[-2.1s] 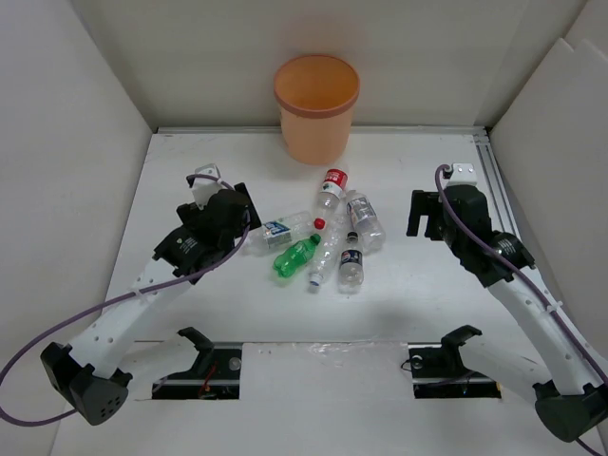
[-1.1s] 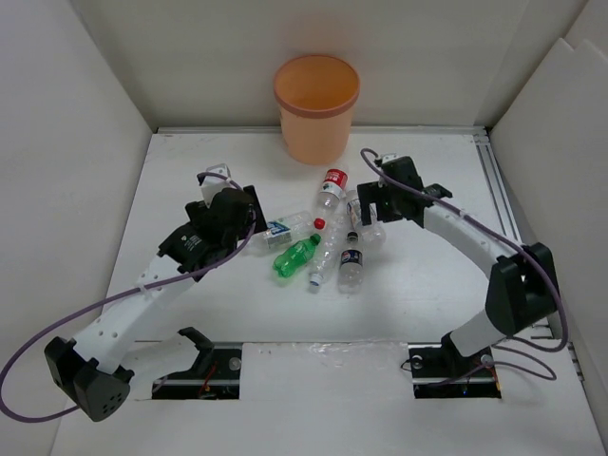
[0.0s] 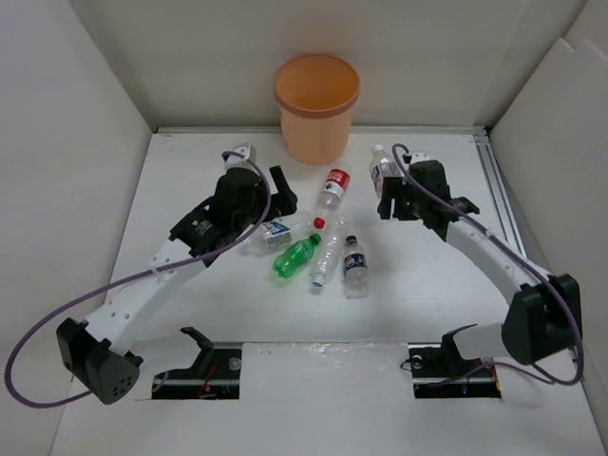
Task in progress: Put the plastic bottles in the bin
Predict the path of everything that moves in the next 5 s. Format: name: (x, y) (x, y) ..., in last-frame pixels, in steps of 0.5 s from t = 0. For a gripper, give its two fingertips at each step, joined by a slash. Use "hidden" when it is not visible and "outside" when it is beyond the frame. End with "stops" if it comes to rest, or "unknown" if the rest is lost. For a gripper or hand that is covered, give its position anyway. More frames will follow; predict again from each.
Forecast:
clear bottle with pale label: (385, 174) (358, 161) (330, 134) (311, 81) (310, 77) (329, 107) hidden hidden hidden hidden hidden
small Pepsi bottle with black cap: (355, 266) (355, 266) (355, 266) (355, 266) (355, 266) (355, 266) (355, 266) hidden hidden (335, 201) (322, 196)
robot's left gripper: (261, 205)/(296, 197) (338, 168)/(365, 172) (351, 165)/(362, 166) (302, 62)/(318, 54) (286, 56)/(306, 46) (274, 41)/(305, 29) (232, 113)/(266, 100) (241, 189)/(272, 177) (271, 187)/(299, 182) (313, 185)/(332, 189) (323, 181)/(330, 181)
robot's right gripper: (379, 210)/(402, 209) (348, 212)/(364, 202) (331, 216)/(346, 204) (367, 194)/(396, 187) (347, 218)/(371, 207) (332, 229)/(360, 221) (338, 261)/(368, 256) (347, 279)/(369, 277) (362, 251)/(385, 252) (318, 214)/(336, 205) (313, 213)/(330, 203)

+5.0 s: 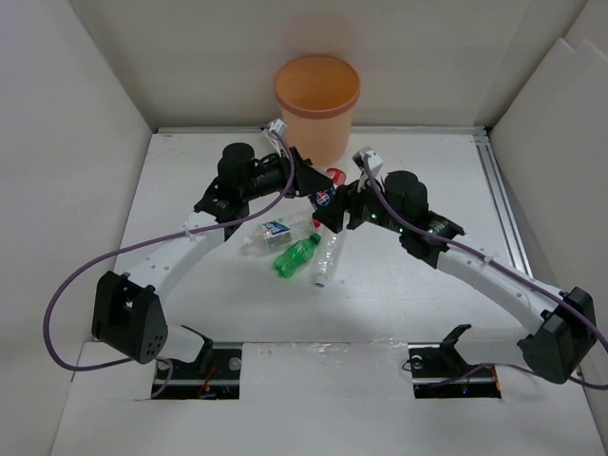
small Pepsi bottle with black cap: (321, 196) (320, 108) (306, 64) hidden hidden hidden hidden hidden hidden hidden hidden
clear unlabelled bottle: (330, 253) (330, 253) (330, 253) (330, 253) (338, 251) (369, 241) (381, 220) (382, 199) (368, 163) (350, 119) (309, 51)
robot's left gripper: (323, 180)/(331, 180) (309, 68)/(321, 63) (279, 67)/(308, 54) (266, 62)/(303, 51) (281, 158)/(315, 154) (299, 187)/(333, 187) (339, 200)/(362, 213) (377, 214)/(387, 233) (385, 220)/(386, 223) (363, 142)/(369, 144) (315, 71)/(324, 68)
robot's right gripper: (314, 212)/(331, 202) (350, 197)/(379, 193) (353, 218)/(382, 213) (330, 234)/(361, 235) (332, 228)/(360, 233) (365, 226)/(379, 231) (379, 180)/(392, 179) (369, 173)/(376, 167) (363, 169)/(368, 163) (403, 159)/(418, 153) (398, 186)/(414, 180)

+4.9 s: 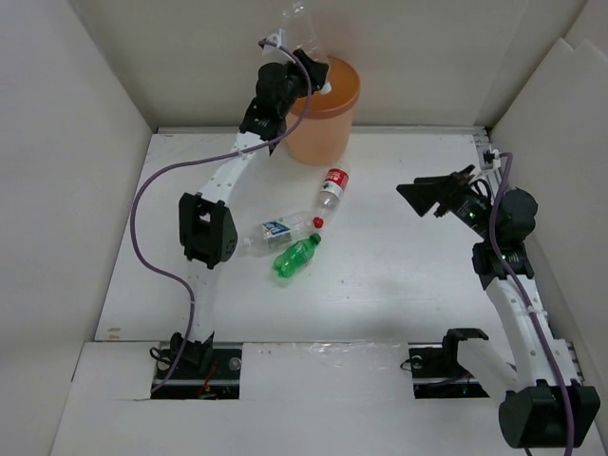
clear unlabelled bottle: (307, 46) (323, 93) hidden hidden hidden hidden hidden hidden hidden hidden hidden
bottle with red label and red cap: (330, 193) (330, 193) (330, 193) (329, 193) (344, 190) (377, 187) (382, 188) (380, 195) (340, 109) (305, 50) (305, 76)
robot's left gripper: (316, 68)/(325, 65) (292, 61)/(323, 50) (281, 109)/(317, 101) (290, 201)/(328, 196) (269, 207)/(305, 200) (317, 208)/(350, 213) (363, 207)/(389, 219) (391, 205)/(404, 215) (377, 163)/(386, 166) (302, 62)/(315, 58) (284, 66)/(300, 60)
robot's right gripper: (399, 184)/(414, 178) (389, 198)/(407, 193) (345, 171)/(371, 179) (322, 174)/(346, 183) (334, 184)/(337, 185) (371, 165)/(381, 168) (372, 169)/(377, 166) (370, 176)/(372, 172) (410, 161)/(421, 155) (411, 172)/(429, 169) (404, 188)/(422, 188)

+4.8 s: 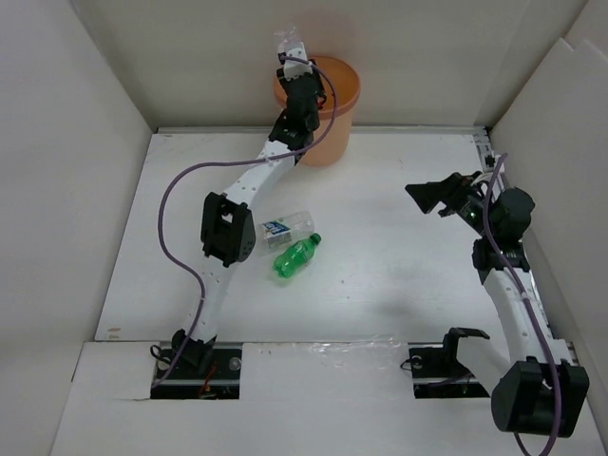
bottle with red label and red cap: (301, 66) (311, 93) (330, 104) stops
green bottle: (296, 256) (296, 256) (296, 256) (296, 256) (298, 256) (304, 257) (321, 265) (363, 216) (364, 202) (353, 195) (363, 176)
robot's left gripper: (295, 73)/(307, 69) (276, 62)/(309, 52) (258, 85)/(297, 78) (258, 197)/(294, 187) (228, 210)/(264, 196) (232, 222)/(267, 211) (236, 223)/(271, 214) (290, 230)/(319, 233) (332, 214)/(355, 227) (354, 204)/(373, 219) (363, 195)/(376, 202)
robot's right gripper: (407, 185)/(426, 183) (393, 192)/(411, 191) (331, 197)/(356, 199) (288, 216)/(318, 222) (293, 245)/(321, 255) (293, 243)/(319, 254) (311, 251)/(330, 260) (358, 205)/(378, 213) (354, 194)/(373, 196) (341, 192)/(357, 192) (355, 174)/(376, 176)

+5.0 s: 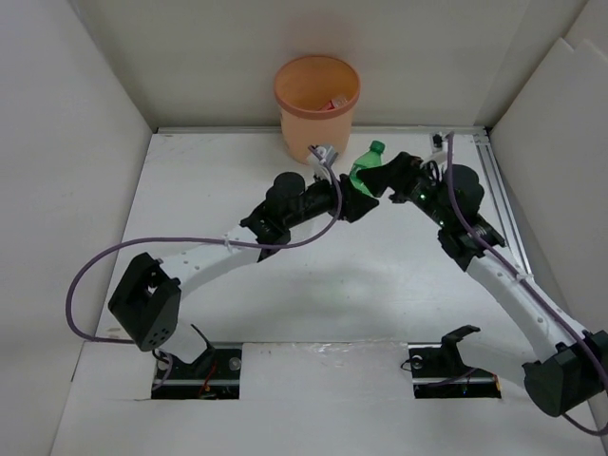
green bottle: (364, 176) (313, 45) (314, 97) stops
clear bottle with blue-green label: (279, 230) (279, 230) (279, 230) (279, 230) (279, 230) (279, 230) (283, 230) (322, 216) (348, 185) (339, 187) (335, 187)
robot's left gripper: (363, 192)/(376, 198) (317, 65)/(334, 62) (295, 64)/(325, 58) (244, 88)/(285, 84) (218, 188)/(251, 173) (217, 191)/(250, 178) (220, 192)/(253, 180) (241, 201)/(272, 193) (303, 206)/(327, 206) (333, 203)/(353, 209) (342, 204)/(352, 208)
robot's right gripper: (360, 171)/(381, 174) (400, 177)/(424, 184) (396, 183)/(420, 186) (346, 194)/(373, 196) (294, 212)/(319, 225) (277, 206)/(299, 224) (279, 210)/(297, 227) (322, 199)/(335, 207) (340, 172)/(347, 171) (331, 176)/(332, 172) (331, 177)/(332, 172)

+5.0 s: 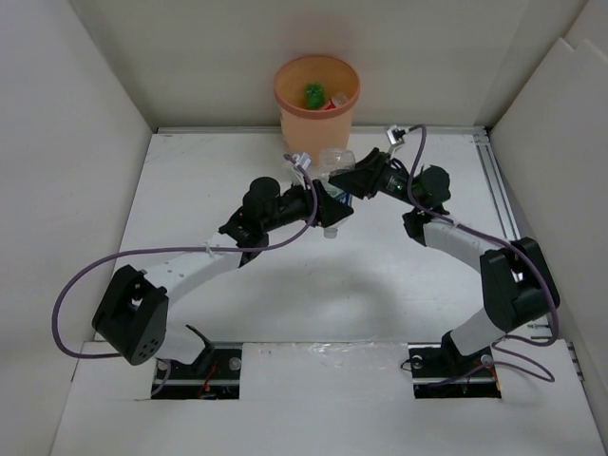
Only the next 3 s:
clear bottle with blue-green label: (335, 190) (320, 102) (312, 60) (305, 86) hidden (303, 93) (303, 93)
robot's left gripper: (342, 204)/(351, 208) (318, 106)/(335, 106) (310, 69)/(328, 67) (288, 46)/(323, 35) (294, 64)/(332, 61) (249, 180)/(288, 170) (222, 236)/(260, 226)
robot's right gripper: (330, 178)/(330, 173) (386, 158)/(395, 155) (379, 186)/(389, 181) (369, 202)/(380, 195) (366, 197)/(390, 188) (395, 194)/(431, 184) (408, 211)/(446, 200)

